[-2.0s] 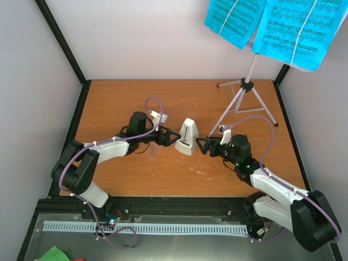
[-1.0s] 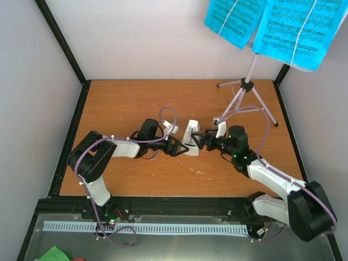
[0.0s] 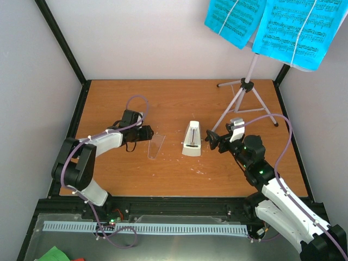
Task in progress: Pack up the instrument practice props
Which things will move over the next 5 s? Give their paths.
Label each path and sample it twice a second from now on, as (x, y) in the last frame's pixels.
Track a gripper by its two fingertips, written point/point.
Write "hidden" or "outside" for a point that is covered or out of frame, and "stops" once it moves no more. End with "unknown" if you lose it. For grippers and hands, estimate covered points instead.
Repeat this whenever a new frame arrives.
clear plastic metronome cover: (156, 146) (156, 146) (156, 146) (157, 150) (158, 151) (161, 151) (163, 152) (164, 152) (165, 151) (184, 151) (207, 140)
robot's left gripper: (143, 134)/(153, 133) (146, 138)/(153, 137) (148, 137)/(152, 137) (152, 136)/(153, 136) (156, 149)/(156, 149) (161, 156)/(161, 155) (162, 154)/(163, 154) (162, 154)/(162, 153) (162, 154)/(163, 152) (158, 150)/(168, 139) (164, 139)/(174, 136)
robot's right gripper: (207, 131)/(226, 125) (208, 133)/(226, 127) (208, 136)/(226, 131) (211, 135)/(229, 131) (206, 140)/(224, 132) (173, 167)/(185, 145) (153, 171)/(163, 150) (152, 161)/(160, 147) (153, 158)/(159, 147) (168, 155)/(178, 143) (203, 137)/(215, 132)

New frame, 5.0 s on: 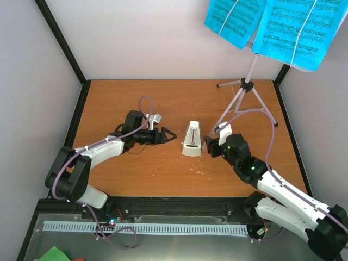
white metronome: (192, 140) (192, 140) (191, 140) (188, 139) (184, 137) (184, 137) (184, 137) (184, 137) (184, 137) (184, 138) (184, 140)
clear plastic metronome cover: (209, 140) (208, 144) (206, 143) (202, 142) (198, 142) (199, 141) (208, 137) (207, 139) (204, 142) (202, 143) (198, 143)
robot's left gripper: (167, 139)/(176, 137) (174, 141)/(180, 140) (177, 147)/(183, 145) (179, 147)/(184, 146) (170, 153)/(177, 152) (158, 149)/(170, 148) (162, 108)/(173, 110) (176, 115)/(182, 116) (179, 118)/(186, 119) (181, 119)/(186, 121) (181, 122)/(186, 124)
robot's right gripper: (205, 136)/(217, 132) (204, 141)/(214, 139) (201, 140)/(212, 137) (196, 139)/(206, 135) (189, 142)/(198, 137) (194, 138)/(204, 134) (205, 132)/(216, 128) (201, 139)/(211, 135) (198, 140)/(208, 135) (194, 143)/(204, 138) (191, 143)/(201, 136)

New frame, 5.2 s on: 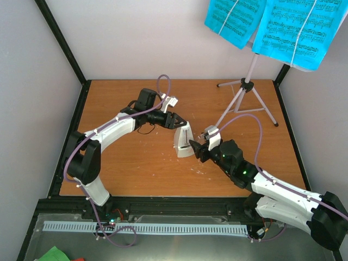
clear plastic metronome cover: (196, 143) (193, 144) (190, 146) (187, 145) (186, 145) stops
robot's right gripper: (190, 140)/(201, 134) (188, 139)/(199, 132) (184, 145)/(195, 138) (180, 145)/(192, 140) (178, 145)/(191, 141) stops

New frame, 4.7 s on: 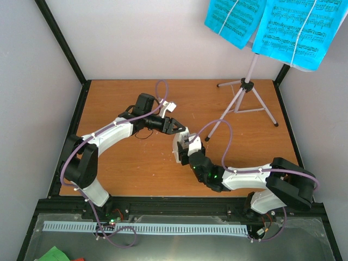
robot's left gripper: (180, 129)/(185, 130) (180, 129)/(185, 130) (180, 129)/(185, 130) (180, 128)/(185, 130) (180, 128)/(185, 130) (170, 123)/(181, 127) (170, 118)/(180, 132) (185, 129)/(192, 145) (187, 130)/(192, 142) (187, 131)/(191, 140) (185, 130)/(190, 138)
robot's right gripper: (178, 142)/(190, 139) (177, 144)/(191, 139) (177, 144)/(192, 138) (177, 141)/(191, 134) (177, 138)/(196, 130) (200, 133)/(218, 126) (215, 128)/(232, 124) stops

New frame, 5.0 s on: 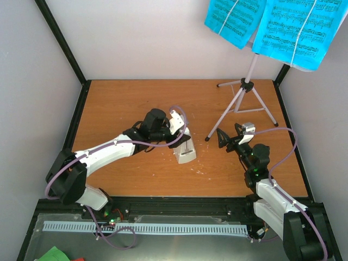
white metronome: (184, 146) (182, 146) (182, 146) (182, 146) (182, 146) (182, 146) (186, 142) (190, 139) (190, 139) (191, 146) (193, 151)
clear plastic metronome cover: (186, 142) (186, 142) (186, 142) (186, 142) (186, 142) (186, 142) (192, 138) (198, 135) (198, 135) (199, 142) (201, 145)
robot's left gripper: (185, 129)/(190, 138) (178, 132)/(192, 141) (161, 115)/(178, 124) (126, 103)/(146, 106) (122, 102)/(143, 105) (123, 102)/(143, 106) (127, 102)/(146, 107) (168, 115)/(175, 129) (190, 118)/(194, 128) (190, 133)/(195, 144) (190, 139)/(197, 153)
robot's right gripper: (218, 129)/(235, 124) (218, 128)/(236, 124) (210, 131)/(227, 125) (183, 164)/(199, 154) (179, 159)/(197, 150) (179, 156)/(198, 149) (197, 149)/(216, 146) (205, 129)/(222, 124) (204, 132)/(219, 125) stops

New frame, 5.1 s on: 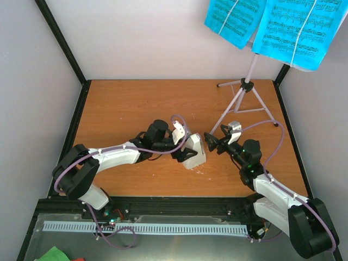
white metronome: (193, 152) (193, 151) (193, 147) (189, 142) (189, 141) (188, 140) (188, 139) (186, 139) (185, 144) (184, 148) (184, 149)
clear plastic metronome cover: (201, 145) (201, 144) (199, 139) (195, 132) (194, 131) (193, 131) (193, 130) (192, 130) (192, 137) (192, 143) (192, 144)
robot's left gripper: (190, 140)/(197, 154) (191, 140)/(197, 150) (187, 135)/(195, 141) (180, 130)/(190, 136) (180, 131)/(189, 136) (180, 130)/(189, 136) (180, 130)/(189, 135) (179, 129)/(188, 134) (180, 133)/(188, 142) (180, 137)/(188, 151) (160, 108)/(172, 122)
robot's right gripper: (205, 133)/(221, 126) (206, 132)/(222, 125) (203, 143)/(218, 137) (190, 158)/(204, 154) (183, 157)/(199, 151) (185, 156)/(199, 151) (186, 155)/(196, 152) (187, 155)/(195, 153) (202, 142)/(219, 140) (203, 147)/(215, 147) (194, 146)/(204, 144)

